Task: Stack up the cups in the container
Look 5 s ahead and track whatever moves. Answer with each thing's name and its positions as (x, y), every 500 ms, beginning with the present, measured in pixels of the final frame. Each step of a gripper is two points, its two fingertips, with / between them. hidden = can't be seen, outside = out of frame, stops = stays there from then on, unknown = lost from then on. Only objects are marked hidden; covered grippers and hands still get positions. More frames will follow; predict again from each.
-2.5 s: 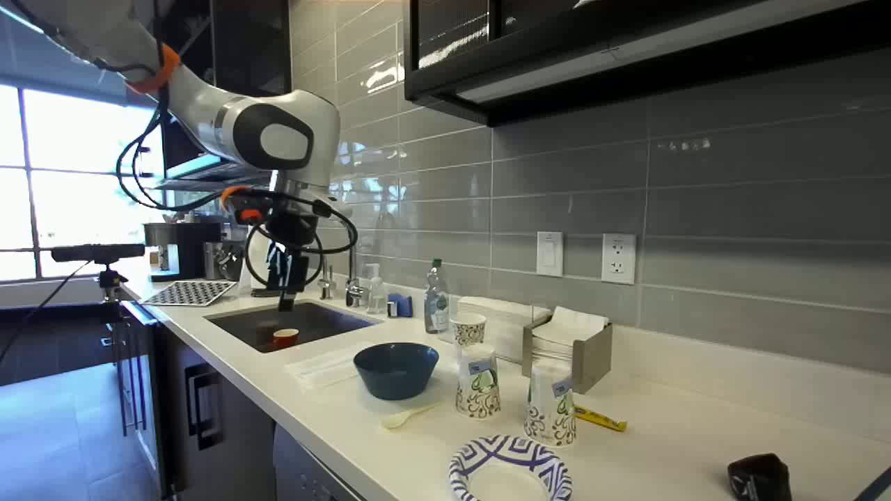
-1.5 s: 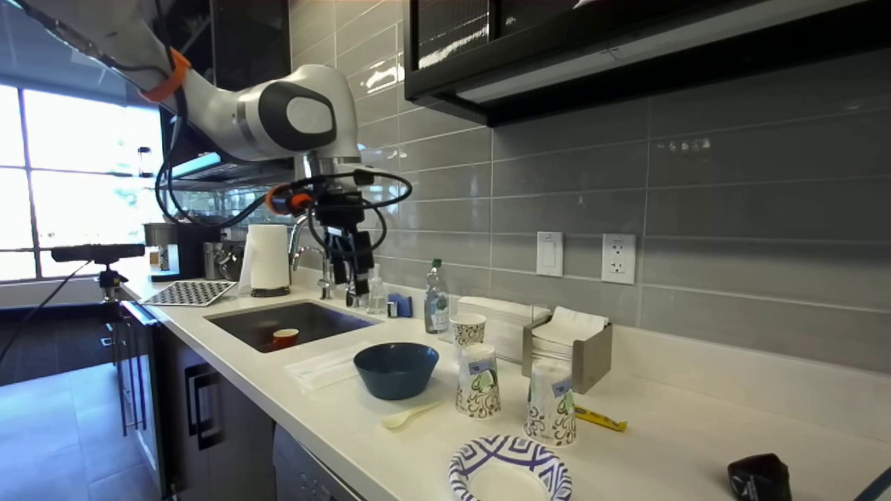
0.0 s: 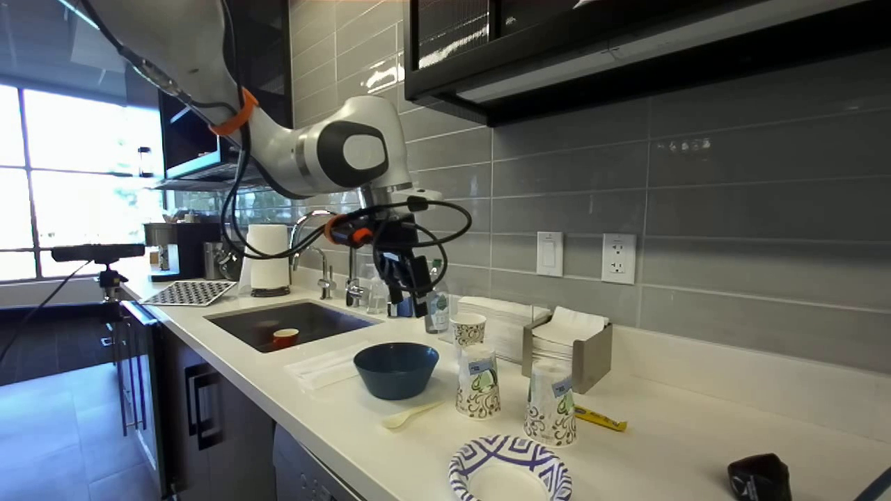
patterned paper cup: (477, 381) (477, 381) (477, 381) (477, 381) (477, 381) (477, 381) (477, 381) (477, 381) (477, 381) (477, 379) (481, 346)
gripper: (422, 315)/(399, 303) (447, 319)/(421, 308) (460, 333)/(431, 324) (472, 341)/(441, 332) (483, 347)/(451, 339) (483, 353)/(456, 346) (486, 352)/(453, 344) (487, 354)/(454, 345) (493, 356)/(461, 348) (491, 356)/(468, 350) (493, 330)/(470, 325)

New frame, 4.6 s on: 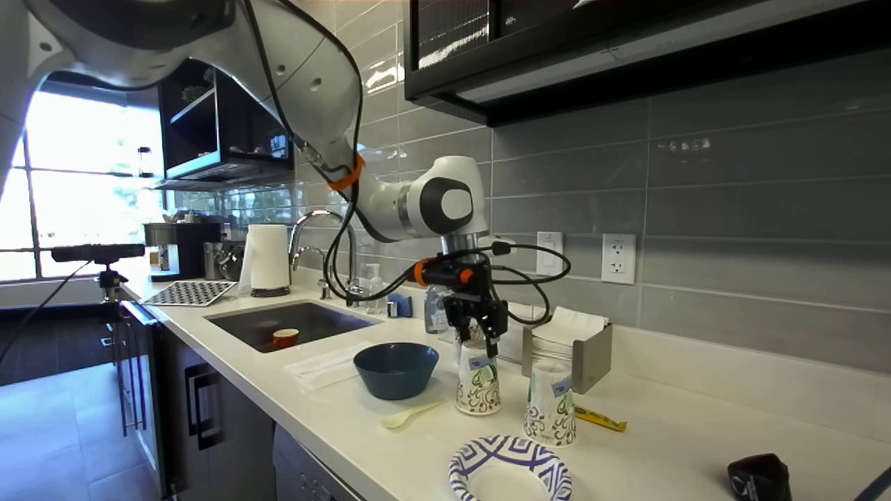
patterned paper cup: (477, 379) (481, 338) (496, 301) (512, 296) (528, 303) (544, 310) (553, 323) (551, 324) (552, 326) (554, 330) (555, 337)
gripper: (492, 355)/(469, 349) (494, 317)/(471, 314) (512, 263)/(488, 263) (512, 269)/(488, 270) (543, 273)/(517, 273) (555, 281)/(528, 280) (566, 292)/(538, 291) (569, 294)/(540, 292) (564, 299)/(537, 295) (571, 302)/(543, 297) (572, 309)/(544, 304)

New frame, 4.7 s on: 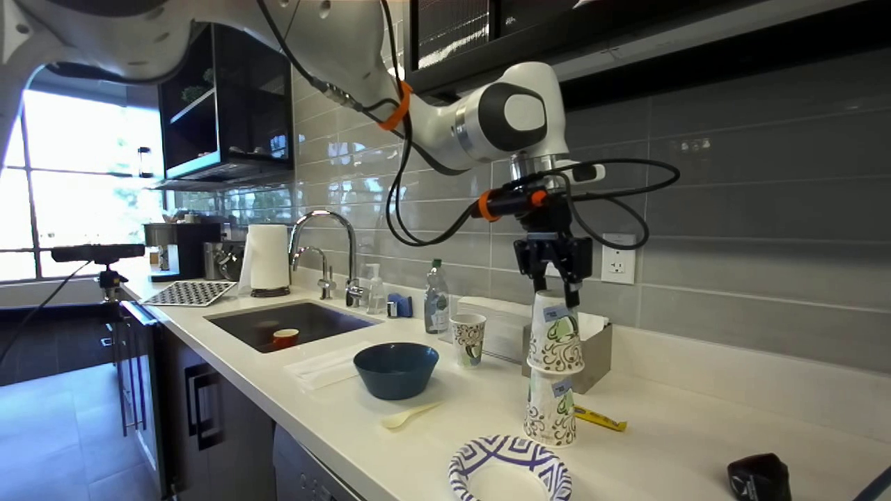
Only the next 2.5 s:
patterned paper cup: (555, 334) (555, 340) (553, 361) (550, 397) stops

